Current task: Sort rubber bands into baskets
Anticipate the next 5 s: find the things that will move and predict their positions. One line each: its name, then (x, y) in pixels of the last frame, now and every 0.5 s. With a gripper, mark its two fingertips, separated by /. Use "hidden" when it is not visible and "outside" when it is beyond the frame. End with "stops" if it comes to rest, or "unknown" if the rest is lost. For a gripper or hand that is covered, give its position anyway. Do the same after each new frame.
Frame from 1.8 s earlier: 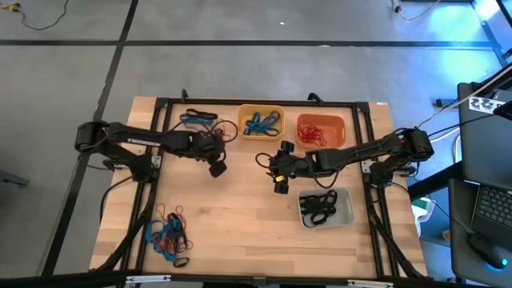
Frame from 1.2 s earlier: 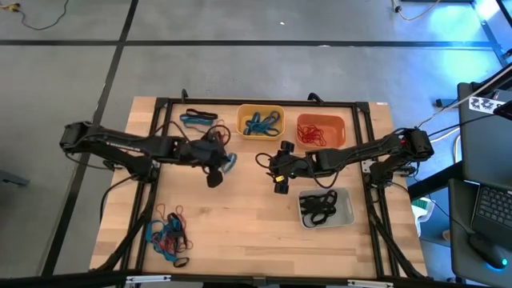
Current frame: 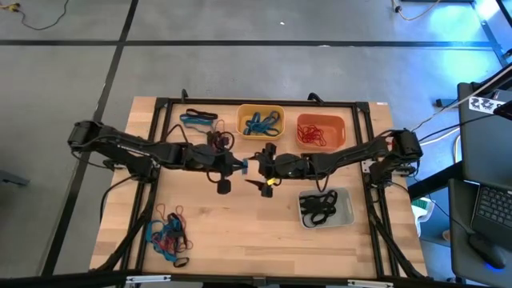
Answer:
blue rubber band: (243, 166) (250, 178) (249, 175) (249, 175) (251, 150) (253, 125) stops
robot's left gripper: (247, 166)/(247, 167) (250, 175)/(250, 176) (251, 174)/(250, 175) (251, 173)/(251, 177) (240, 169)/(239, 178) (234, 162)/(234, 170) (234, 159)/(234, 167) (235, 158)/(235, 167) (234, 158)/(235, 167) (234, 158)/(235, 167) (230, 153)/(232, 161)
robot's right gripper: (246, 179)/(248, 159) (243, 178)/(244, 162) (244, 173)/(244, 172) (245, 173)/(245, 172) (250, 156)/(250, 154) (257, 123)/(258, 121) (264, 110)/(264, 109) (263, 114)/(265, 112) (261, 114)/(268, 106) (267, 112)/(272, 104) (264, 145)/(267, 134)

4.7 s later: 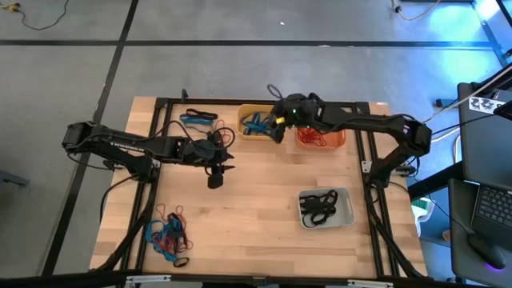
black rubber band: hidden hidden hidden hidden hidden hidden hidden (231, 162) (238, 164) (241, 159) (246, 154)
robot's left gripper: (234, 159)/(234, 167) (227, 147)/(230, 154) (222, 150)/(226, 157) (220, 154)/(223, 160) (223, 159)/(226, 165) (226, 159)/(229, 165) (224, 162)/(225, 166) (232, 166)/(232, 167) (238, 167)/(238, 167) (242, 162)/(242, 163) (247, 156)/(247, 157)
robot's right gripper: (266, 123)/(271, 114) (261, 156)/(264, 145) (260, 161)/(262, 150) (260, 161)/(262, 150) (260, 161)/(263, 150) (260, 161)/(263, 150) (260, 161)/(263, 150) (261, 161)/(263, 150) (261, 163)/(263, 151) (258, 169)/(260, 152) (246, 174)/(247, 154)

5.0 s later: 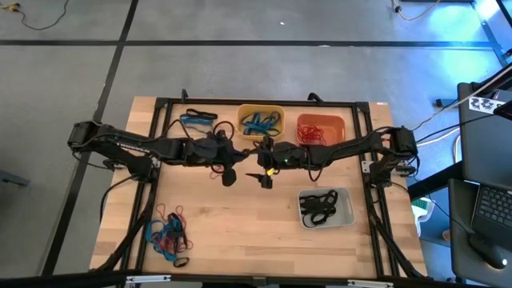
black rubber band: (246, 154) (247, 156) (247, 158) (247, 160) (247, 163) (249, 167) (261, 173) (298, 183) (312, 200) (317, 203) (318, 204)
robot's left gripper: (247, 156)/(247, 157) (252, 159)/(252, 160) (252, 159)/(252, 160) (252, 159)/(252, 160) (252, 159)/(252, 160) (252, 164)/(252, 167) (244, 162)/(245, 172) (243, 164)/(244, 173) stops
robot's right gripper: (246, 174)/(247, 154) (248, 173)/(251, 153) (250, 169)/(253, 149) (239, 177)/(240, 158) (239, 168)/(240, 164) (239, 171)/(239, 171) (256, 176)/(256, 175) (294, 186)/(293, 185) (318, 194)/(318, 194) (329, 202)/(332, 193) (317, 197)/(319, 188)

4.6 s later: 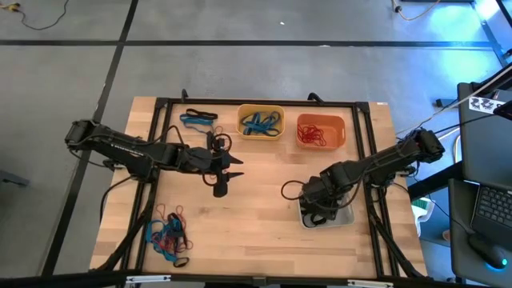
black rubber band: hidden hidden hidden hidden hidden hidden hidden hidden (238, 150) (246, 162) (249, 167)
robot's left gripper: (243, 164)/(243, 173) (238, 161)/(239, 170) (219, 139)/(225, 146) (205, 136)/(211, 140) (205, 140)/(211, 143) (206, 140)/(212, 144) (209, 141)/(212, 143) (220, 142)/(220, 142) (239, 150)/(239, 150) (247, 162)/(247, 162) (249, 166)/(249, 166)
robot's right gripper: (328, 205)/(332, 195) (308, 190)/(310, 180) (283, 176)/(284, 166) (275, 176)/(277, 166) (275, 175)/(277, 165) (275, 175)/(277, 165) (275, 174)/(277, 164) (272, 174)/(274, 164) (260, 174)/(262, 159) (246, 174)/(247, 159) (244, 171)/(244, 165)

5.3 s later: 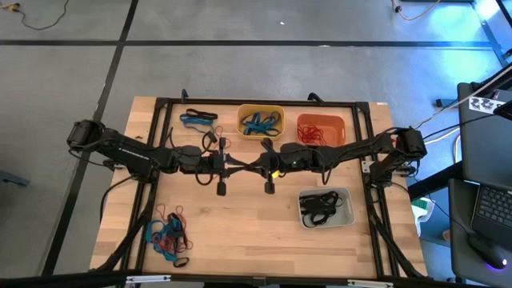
black rubber band: (249, 167) (262, 173) (288, 190) (314, 208) stops
robot's left gripper: (249, 166)/(249, 167) (242, 164)/(242, 172) (238, 163)/(237, 172) (238, 161)/(238, 170) (237, 159)/(237, 167) (227, 140)/(230, 146) (215, 132)/(221, 136) (210, 133)/(216, 136) (211, 135)/(216, 138) (214, 139)/(215, 139) (216, 140)/(217, 141)
robot's right gripper: (245, 169)/(245, 168) (258, 175)/(258, 175) (294, 194)/(294, 194) (314, 203)/(314, 202) (318, 213)/(319, 202) (302, 193)/(304, 180) (292, 180)/(296, 167) stops

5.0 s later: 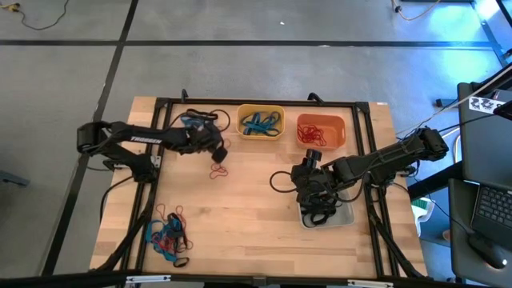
black rubber band: (202, 115) (202, 115) (202, 115) (209, 125) (216, 135) (223, 145) (232, 155) (241, 166) (248, 174) stops
robot's left gripper: (216, 140)/(217, 141) (209, 141)/(215, 145) (213, 143)/(219, 146) (217, 140)/(222, 143) (221, 141)/(221, 141) (233, 155)/(233, 155) (247, 175)/(247, 175) (251, 179)/(251, 180) stops
robot's right gripper: (293, 181)/(296, 168) (293, 181)/(296, 168) (292, 182)/(295, 168) (291, 182)/(294, 168) (292, 182)/(294, 169) (283, 182)/(285, 168) (263, 189)/(262, 175) (251, 184)/(250, 169) (246, 178)/(247, 164) (244, 174)/(244, 172) (245, 174)/(245, 173)

